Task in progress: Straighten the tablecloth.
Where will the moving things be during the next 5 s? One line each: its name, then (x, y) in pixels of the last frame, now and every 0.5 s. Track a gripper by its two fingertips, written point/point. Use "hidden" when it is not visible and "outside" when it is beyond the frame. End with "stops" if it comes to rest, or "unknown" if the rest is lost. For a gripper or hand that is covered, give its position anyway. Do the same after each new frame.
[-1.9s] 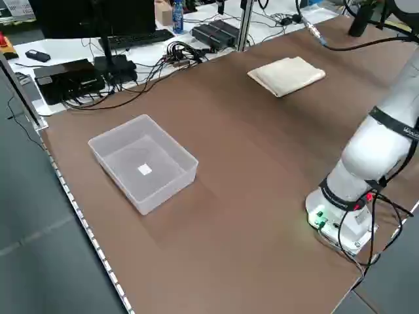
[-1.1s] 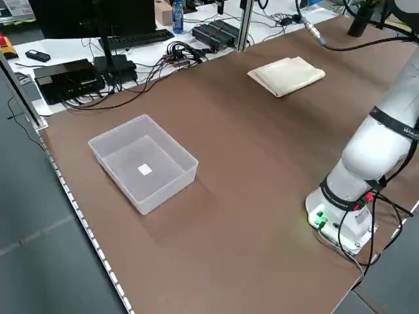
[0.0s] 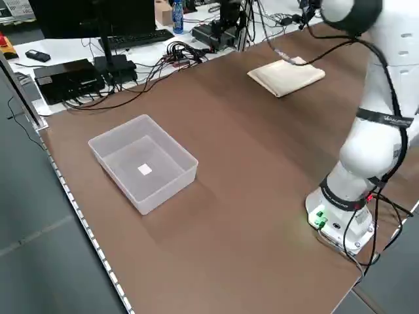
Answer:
left gripper: (215, 47)/(237, 43) (226, 57)/(245, 51) (238, 67)/(253, 58) (246, 71)/(257, 63) (251, 73)/(259, 66) (255, 74)/(261, 69) (260, 73)/(264, 70) (264, 73)/(267, 70) (270, 73)/(272, 71) (282, 76)/(284, 75) (294, 80)/(296, 79)

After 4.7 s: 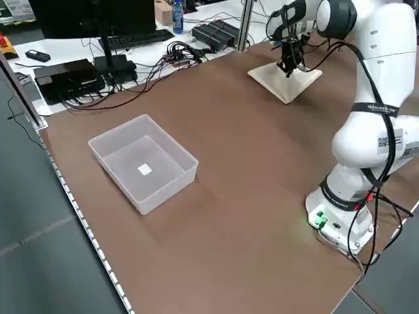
cream tablecloth: (285, 79) (286, 79) (289, 81) (296, 84) (303, 88) (307, 90) stops
left gripper: (287, 77)/(289, 77) (299, 81)/(301, 81) (309, 85)/(311, 84) (316, 89)/(321, 88) (324, 93)/(330, 91) (326, 94)/(338, 91) (313, 83)/(333, 78) (291, 61)/(312, 56) (269, 38)/(291, 34) (255, 26)/(277, 22) (247, 20)/(268, 15)
right gripper: (287, 61)/(289, 62) (287, 62)/(289, 63) (287, 62)/(289, 63) (287, 62)/(289, 63) (287, 62)/(289, 63) (287, 62)/(289, 63) (290, 60)/(292, 60) (298, 53)/(300, 55) (305, 47)/(308, 49) (310, 49)/(314, 51) (313, 56)/(318, 59)

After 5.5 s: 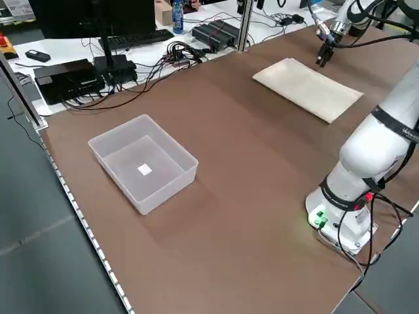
cream tablecloth: (307, 90) (307, 90) (307, 90) (308, 89) (308, 88) (314, 84) (324, 77) (334, 70) (346, 62) (353, 59) (353, 60)
left gripper: (240, 14)/(260, 9) (236, 16)/(256, 11) (232, 17)/(252, 12) stops
right gripper: (317, 63)/(322, 67) (316, 66)/(321, 71) (316, 69)/(321, 74) (313, 71)/(319, 74) (314, 73)/(317, 74) (320, 69)/(322, 69) (330, 60)/(332, 60) (342, 52)/(344, 53) (354, 45)/(356, 46) (362, 41)/(364, 41) (363, 40)/(365, 40)

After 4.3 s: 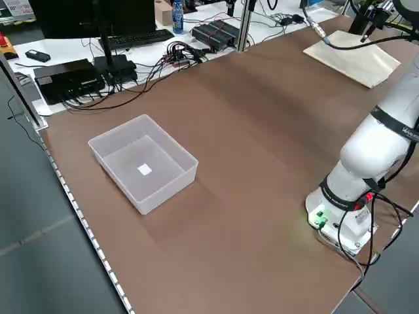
right gripper: (361, 41)/(363, 42) (362, 40)/(364, 41) (363, 39)/(365, 40) (364, 42)/(366, 42) (364, 47)/(366, 47) (365, 50)/(367, 51) stops

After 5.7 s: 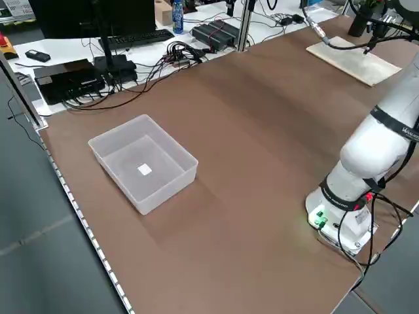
cream tablecloth: (354, 61) (354, 60) (354, 58) (351, 59) (348, 60) (336, 69) (324, 79) stops
right gripper: (364, 54)/(366, 54) (360, 47)/(362, 48) (356, 41)/(358, 42) (346, 42)/(348, 42) (333, 44)/(335, 44) (320, 52)/(323, 55) (306, 61)/(310, 65) (315, 34)/(320, 38) outside outside outside

